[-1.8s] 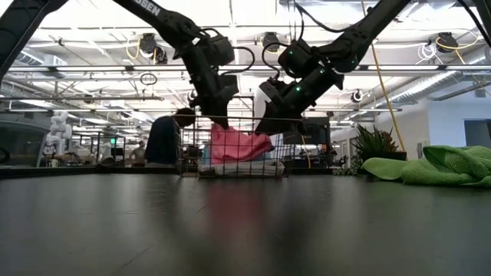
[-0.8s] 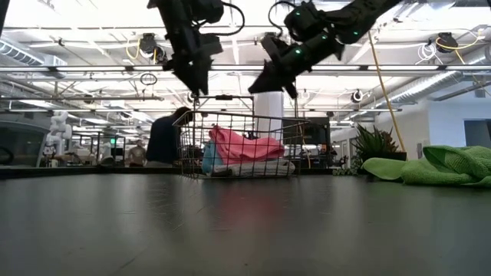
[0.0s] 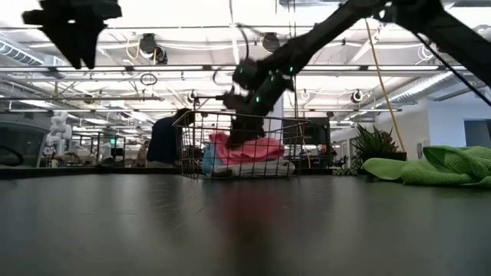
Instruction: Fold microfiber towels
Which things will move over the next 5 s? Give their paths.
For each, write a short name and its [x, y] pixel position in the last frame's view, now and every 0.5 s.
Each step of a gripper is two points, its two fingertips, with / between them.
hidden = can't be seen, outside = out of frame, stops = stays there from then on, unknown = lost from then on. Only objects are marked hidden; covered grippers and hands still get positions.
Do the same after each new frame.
left gripper: [91, 69]/[78, 69] [84, 75]/[70, 75] [92, 74]/[78, 75] [96, 74]/[83, 75] [98, 73]/[85, 74] [143, 82]/[135, 83] [205, 114]/[200, 113] [220, 127]/[217, 126] [223, 134]/[221, 134] [232, 139]/[230, 138] [241, 110]/[238, 109]
right gripper: [226, 146]/[231, 149] [226, 120]/[229, 123] [226, 122]/[229, 124] [216, 136]/[219, 140] [214, 141]/[218, 143] [230, 68]/[234, 71] [285, 13]/[289, 16] [303, 13]/[306, 16] [309, 25]/[313, 28] [315, 34]/[318, 38] [325, 42]/[329, 45]

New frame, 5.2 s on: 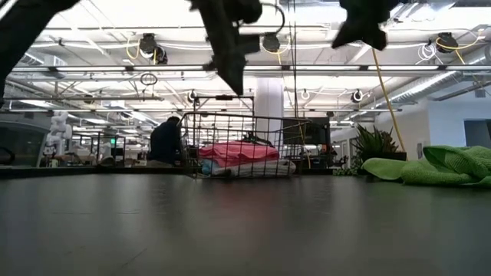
green microfiber towel: [440, 167] [440, 167] [440, 167] [440, 167] [440, 167] [440, 167] [440, 167] [390, 168] [354, 169] [365, 170] [369, 171]
left gripper: [242, 96]/[239, 94] [215, 81]/[212, 81] [199, 114]/[196, 113] [256, 93]/[252, 90] [325, 89]/[320, 92] [317, 69]/[311, 75] [217, 40]/[213, 43] [167, 22]/[163, 24] [162, 18]/[158, 21] stops
right gripper: [331, 46]/[335, 48] [410, 81]/[415, 82] [425, 106]/[430, 107] [373, 101]/[378, 104] [357, 74]/[362, 79] [393, 96]/[399, 99] [417, 145]/[423, 146] [368, 159]/[379, 160] [315, 145]/[332, 147] [348, 157]/[365, 159] [338, 147]/[371, 155]

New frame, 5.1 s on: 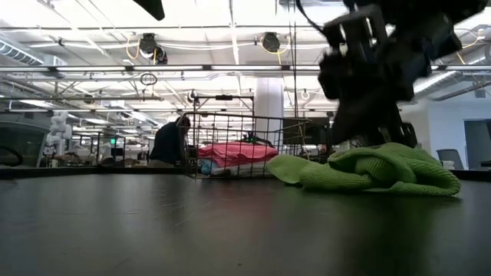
green microfiber towel: [368, 171] [356, 171] [344, 171] [335, 171] stops
left gripper: [163, 18]/[160, 21] [163, 24]/[158, 27] [162, 31]/[157, 33] [164, 50]/[159, 51] [179, 118]/[171, 117] [226, 146]/[219, 153] [231, 162]/[215, 177] [249, 142]/[229, 159] [243, 148]/[227, 167] [237, 155]/[224, 174] [232, 161]/[222, 177]
right gripper: [332, 143]/[370, 153] [334, 147]/[365, 155] [336, 150]/[360, 156] [338, 153]/[357, 157] [340, 153]/[356, 157] [341, 153]/[355, 157] [341, 153]/[355, 157] [341, 153]/[355, 157] [328, 149]/[342, 152] [314, 145]/[328, 147] [307, 146]/[319, 145]

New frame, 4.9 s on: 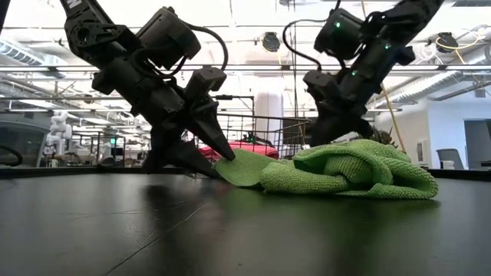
green microfiber towel: [335, 171] [334, 171] [332, 171] [332, 171] [331, 172] [321, 172] [321, 172] [321, 172] [321, 172] [321, 172] [234, 98]
left gripper: [233, 159]/[222, 179] [227, 167]/[222, 172] [226, 168]/[222, 171] [224, 169]/[220, 172] [222, 171]/[218, 174] [221, 171]/[217, 174] [219, 172]/[216, 175] [219, 172]/[216, 175] [219, 172]/[216, 175] [229, 145]/[226, 148] [213, 15]/[210, 18]
right gripper: [309, 146]/[321, 145] [300, 145]/[311, 146] [291, 153]/[302, 156] [307, 159]/[317, 162] [355, 157]/[367, 159] [363, 151]/[376, 154] [378, 152]/[390, 154] [367, 164]/[376, 165] [367, 167]/[371, 169] [366, 151]/[371, 153] [312, 28]/[316, 31]

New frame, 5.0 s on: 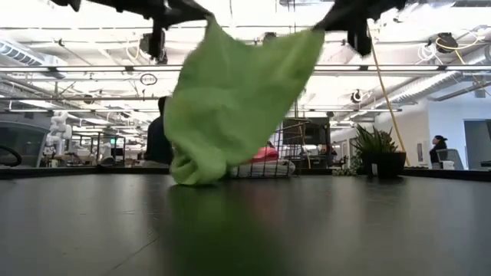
green microfiber towel: [234, 98] [244, 75] [234, 88] [248, 71] [269, 66] [281, 99] [283, 135] [284, 164] [277, 162] [273, 162] [271, 167]
left gripper: [213, 15]/[210, 18] outside outside outside outside outside outside [188, 117]/[184, 121] [186, 125]/[183, 128] [187, 127]/[184, 130] [188, 128]/[185, 132]
right gripper: [312, 28]/[316, 31] outside outside outside outside outside outside [345, 109]/[348, 112] [333, 104]/[336, 107] [329, 103]/[332, 106] [333, 114]/[337, 118]

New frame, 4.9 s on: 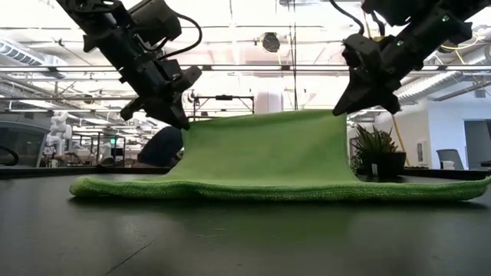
green microfiber towel: [274, 164] [257, 179] [261, 183] [262, 185] [265, 187] [271, 190] [272, 194] [256, 199] stops
left gripper: [189, 127]/[186, 130] [183, 133]/[180, 136] [185, 137]/[176, 136] [179, 140]/[168, 140] [166, 153]/[155, 154] [153, 173]/[142, 173] [132, 189]/[123, 188] [64, 187]/[51, 190] [117, 146]/[107, 150] [159, 133]/[153, 136] [169, 132]/[163, 135]
right gripper: [332, 113]/[335, 116] [335, 120]/[344, 127] [335, 118]/[343, 127] [345, 120]/[352, 129] [365, 138]/[372, 145] [387, 167]/[396, 170] [416, 192]/[425, 192] [416, 167]/[424, 170] [356, 149]/[362, 154] [335, 140]/[343, 144] [328, 146]/[341, 149]

